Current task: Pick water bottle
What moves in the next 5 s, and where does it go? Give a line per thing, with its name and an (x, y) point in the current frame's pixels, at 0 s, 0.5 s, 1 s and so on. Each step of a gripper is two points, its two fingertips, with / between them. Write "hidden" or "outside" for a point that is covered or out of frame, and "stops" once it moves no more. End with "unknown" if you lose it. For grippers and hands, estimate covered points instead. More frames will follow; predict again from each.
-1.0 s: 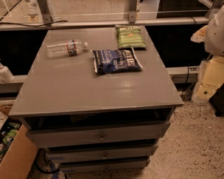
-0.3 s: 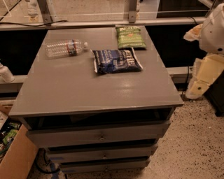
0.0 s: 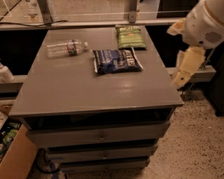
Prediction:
robot gripper: (176, 87)/(174, 78) (145, 79)/(144, 69) (115, 76)/(114, 66) (111, 76)/(112, 66) (102, 71)/(103, 61) (90, 63)/(91, 54) (83, 58)/(84, 48) (75, 58)/(76, 47) (68, 59)/(69, 47) (63, 61)/(66, 46) (63, 59)/(67, 45)

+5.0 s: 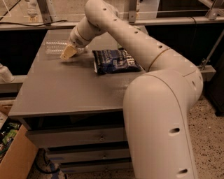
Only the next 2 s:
clear plastic water bottle: (65, 48) (64, 51) (60, 45) (54, 35) (48, 25)
robot gripper: (63, 59)/(67, 45) (63, 58)/(67, 46) (60, 51)/(64, 40) (56, 42)/(59, 30) (51, 34)/(55, 20)

